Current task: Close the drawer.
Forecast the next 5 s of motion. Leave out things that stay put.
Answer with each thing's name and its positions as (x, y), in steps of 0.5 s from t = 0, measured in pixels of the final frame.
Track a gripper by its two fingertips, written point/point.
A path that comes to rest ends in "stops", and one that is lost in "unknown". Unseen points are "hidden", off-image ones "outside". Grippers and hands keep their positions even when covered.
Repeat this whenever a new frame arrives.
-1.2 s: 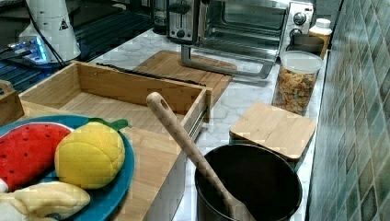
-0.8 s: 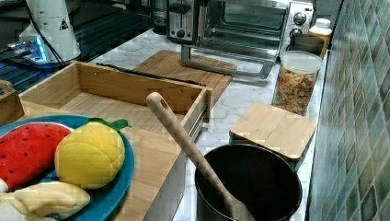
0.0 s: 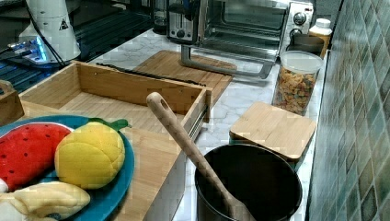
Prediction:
wooden drawer with black handle: (116, 111) (116, 111) (116, 111) (114, 112) (111, 115) (105, 120) (90, 137) (75, 154) (66, 164) stops
black robot gripper: (186, 15)/(190, 15) (180, 34)/(184, 35) (174, 53)/(178, 54) (167, 66)/(170, 67) (158, 74)/(162, 75) (148, 84)/(152, 85) (132, 99)/(136, 100) (115, 113)/(119, 114) (105, 122)/(109, 123) stops

